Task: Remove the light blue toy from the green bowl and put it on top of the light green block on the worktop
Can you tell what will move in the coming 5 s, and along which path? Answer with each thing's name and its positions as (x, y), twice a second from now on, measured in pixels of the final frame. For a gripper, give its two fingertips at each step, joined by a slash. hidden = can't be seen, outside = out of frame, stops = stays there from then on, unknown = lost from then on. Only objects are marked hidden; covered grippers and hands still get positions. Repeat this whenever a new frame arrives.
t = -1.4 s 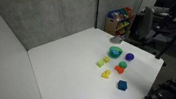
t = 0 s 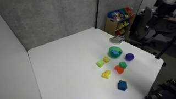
gripper: (152, 28)/(146, 31) (140, 34)/(134, 36) (130, 40)/(124, 43) (125, 44)/(118, 47) (122, 47)/(115, 50) (121, 49)/(114, 50) (120, 49)/(113, 50) (118, 50)/(111, 50) (117, 52)/(112, 52) (115, 50)/(113, 51) (114, 46)/(112, 46)

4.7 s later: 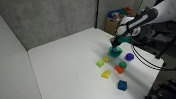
light blue toy: (115, 49) (110, 50) (105, 51) (105, 59) (106, 59) (105, 59) (101, 59) (94, 59) (92, 59) stops
gripper: (115, 48)/(113, 48) (111, 45)/(109, 46) (104, 50)/(103, 50) (105, 58)/(103, 59) (105, 57)/(104, 58) (104, 57)/(103, 58) (105, 57)/(101, 59) (110, 50)/(104, 53) (122, 44)/(117, 47) (138, 35)/(132, 38) (156, 21)/(149, 24)

